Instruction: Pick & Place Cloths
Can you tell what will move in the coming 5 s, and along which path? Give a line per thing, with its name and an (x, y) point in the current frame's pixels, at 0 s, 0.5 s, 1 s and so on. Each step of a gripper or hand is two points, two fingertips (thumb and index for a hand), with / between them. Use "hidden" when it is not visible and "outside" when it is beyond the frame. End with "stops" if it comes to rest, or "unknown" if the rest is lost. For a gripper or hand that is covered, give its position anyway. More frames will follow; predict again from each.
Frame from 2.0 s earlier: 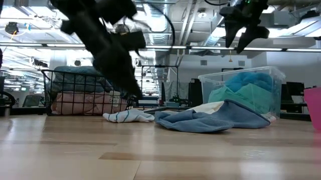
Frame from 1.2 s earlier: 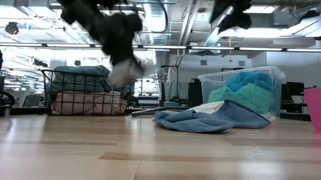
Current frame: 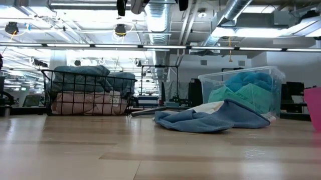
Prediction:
white sock with teal stripes: (137, 4) (185, 7) (233, 9) (271, 11) hidden hidden hidden hidden hidden hidden hidden
blue cloth: (213, 118) (213, 118) (213, 118) (213, 118) (213, 118) (213, 118) (213, 118) (213, 118) (233, 92) (253, 65) (269, 44)
robot's left gripper: outside outside outside outside (152, 1)/outside outside outside outside outside outside (102, 19)/(102, 19)
robot's right gripper: outside outside outside (292, 1)/(292, 1) outside outside (265, 49)/(267, 59) (232, 99)/(229, 98) (231, 111)/(231, 111) (235, 45)/(235, 45) outside

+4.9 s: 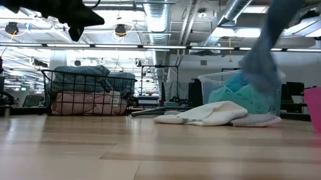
cream white sock: (205, 114) (205, 114) (205, 114) (205, 114) (205, 114) (205, 114) (205, 114) (205, 114) (204, 113) (204, 107) (206, 85)
grey and coral sock: (231, 118) (231, 118) (231, 118) (231, 118) (231, 118) (231, 118) (231, 118) (231, 118) (231, 118) (230, 116) (226, 108)
robot's left gripper: (104, 16)/(104, 16) (100, 17)/(100, 17) (100, 11)/(100, 11) outside (80, 2)/(80, 2) (84, 32)/(84, 32) (84, 36)/(84, 36) (84, 36)/(84, 36) (85, 38)/(85, 37) (86, 40)/(86, 39) (87, 43)/(87, 43)
robot's right gripper: outside outside outside outside outside outside (252, 58)/(252, 65) (199, 86)/(197, 89) (202, 118)/(200, 116) (195, 99)/(195, 99) (195, 21)/(195, 22)

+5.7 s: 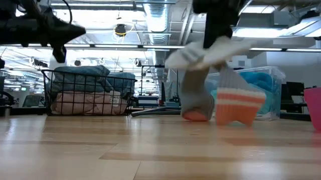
cream white sock: (209, 53) (207, 74) (206, 95) (206, 107) hidden hidden hidden hidden hidden hidden hidden
grey and coral sock: (221, 96) (227, 104) (233, 113) (237, 118) stops
robot's left gripper: (85, 27)/(85, 27) (84, 17)/(84, 17) stops
robot's right gripper: (205, 48)/(206, 50) (200, 85)/(197, 86) (198, 125)/(194, 120) (190, 70)/(189, 70) outside outside outside outside outside outside (236, 81)/(241, 83)

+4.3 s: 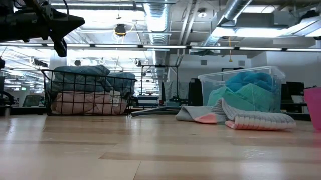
grey and coral sock: (236, 116) (236, 116) (236, 117) (219, 108) (240, 53) hidden hidden hidden hidden hidden hidden
robot's right gripper: outside (263, 63)/(267, 67) (234, 116)/(237, 114) (224, 116)/(224, 116) (228, 25)/(228, 25) outside outside outside outside outside outside

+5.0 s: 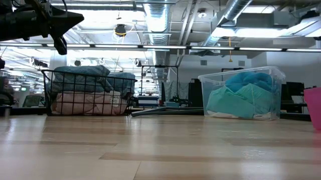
hand on the left: outside outside outside outside outside outside outside outside outside (41, 95)/(39, 98) (44, 85)/(46, 88)
robot's right gripper: outside outside outside outside outside outside outside outside outside outside (271, 31)/(271, 31)

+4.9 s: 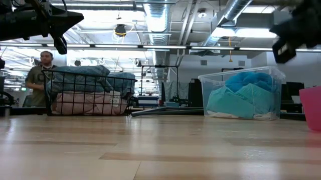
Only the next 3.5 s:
hand on the left: (45, 87)/(46, 89) (43, 81)/(45, 84) (27, 75)/(29, 78) (17, 71)/(20, 75) outside outside outside (12, 102)/(9, 105)
robot's right gripper: (269, 29)/(269, 29) (269, 42)/(269, 42) (267, 43)/(265, 44) stops

